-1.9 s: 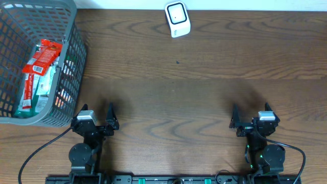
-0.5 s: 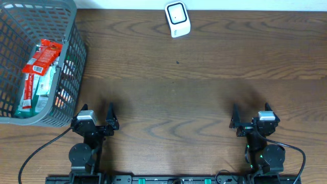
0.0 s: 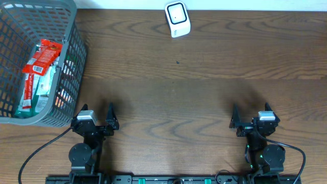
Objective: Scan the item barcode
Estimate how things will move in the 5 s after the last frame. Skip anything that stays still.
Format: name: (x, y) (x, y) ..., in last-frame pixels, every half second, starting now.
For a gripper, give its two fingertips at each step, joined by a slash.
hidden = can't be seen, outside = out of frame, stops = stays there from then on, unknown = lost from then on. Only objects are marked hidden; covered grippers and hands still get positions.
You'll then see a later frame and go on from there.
left gripper: (85, 104)/(111, 103) (85, 104)/(111, 103) (85, 104)/(111, 103) (85, 104)/(111, 103) (85, 104)/(111, 103) (85, 104)/(111, 103) (85, 104)/(111, 103) (85, 104)/(111, 103) (85, 104)/(111, 103) (87, 105)/(112, 103) (93, 107)/(117, 107)
right gripper: (235, 104)/(267, 103) (237, 104)/(268, 102) (245, 99)/(284, 93) (250, 91)/(289, 84) (239, 75)/(275, 54) (234, 72)/(267, 53) (232, 72)/(263, 60) (230, 73)/(258, 67) (238, 71)/(268, 69) (249, 68)/(280, 72) (254, 68)/(284, 72)

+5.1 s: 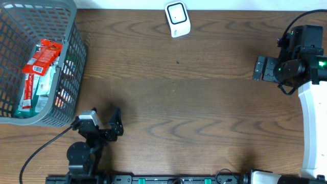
left gripper: (95, 108)/(119, 107) (82, 110)/(111, 107) (41, 57)/(86, 55) (13, 43)/(49, 37) (14, 45)/(42, 39) (29, 49)/(53, 44) (34, 49)/(57, 44) (38, 53)/(59, 49) (43, 59)/(63, 55) (50, 63)/(68, 60) (56, 65)/(73, 64)

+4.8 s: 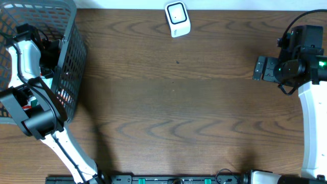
small jar with green lid: (68, 66) (67, 65) (29, 41) (43, 39) (108, 62) (159, 87) (176, 97) (178, 99) (177, 99) stops
left gripper: (55, 65)/(73, 63) (58, 65)/(73, 64) (20, 46)/(41, 41) (32, 45)/(56, 41) (97, 65)/(119, 65) (150, 87)/(168, 88) (167, 96)/(185, 97) (170, 97)/(188, 98) (165, 96)/(191, 99) (165, 94)/(189, 99) (163, 95)/(187, 98)

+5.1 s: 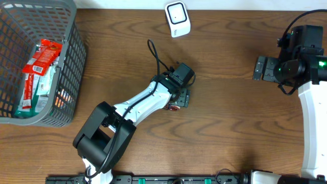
small jar with green lid: (175, 98) (174, 98) (175, 99) (177, 100) (181, 101) stops
left gripper: (163, 95)/(186, 98) (163, 97)/(184, 98) (165, 98)/(185, 99) (168, 99)/(187, 100) (172, 100)/(190, 100) (169, 100)/(194, 100) (168, 99)/(194, 99) (167, 97)/(194, 98) (111, 71)/(145, 64) (34, 53)/(67, 37) (10, 56)/(34, 42)

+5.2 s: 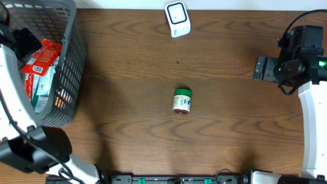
red snack bag: (43, 57) (43, 57) (44, 57) (45, 56) (44, 54) (36, 46) (7, 30) (93, 56) (143, 83) (152, 94) (152, 99)
left gripper: (16, 57)/(39, 45) (30, 57)/(50, 48) (34, 57)/(51, 50) (39, 57)/(52, 52) (40, 54)/(50, 50) (31, 47)/(41, 43) (6, 39)/(16, 34) (86, 64)/(95, 61) (139, 85)/(147, 84) (146, 92)/(158, 91) (140, 94)/(159, 93)

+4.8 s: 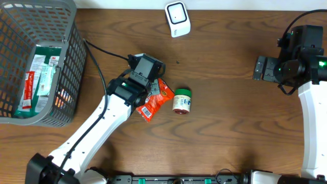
red snack bag: (152, 99) (152, 99) (152, 99) (152, 98) (152, 98) (153, 98) (154, 99) (158, 99) (160, 99) (163, 99) (164, 99)
left gripper: (139, 91)/(158, 90) (141, 99)/(160, 99) (143, 101)/(158, 101) (137, 94)/(144, 93) (139, 97)/(146, 96) (138, 94)/(145, 94) (137, 101)/(143, 101) (143, 96)/(149, 97) (134, 80)/(143, 81) (126, 65)/(136, 66) (70, 48)/(84, 43)

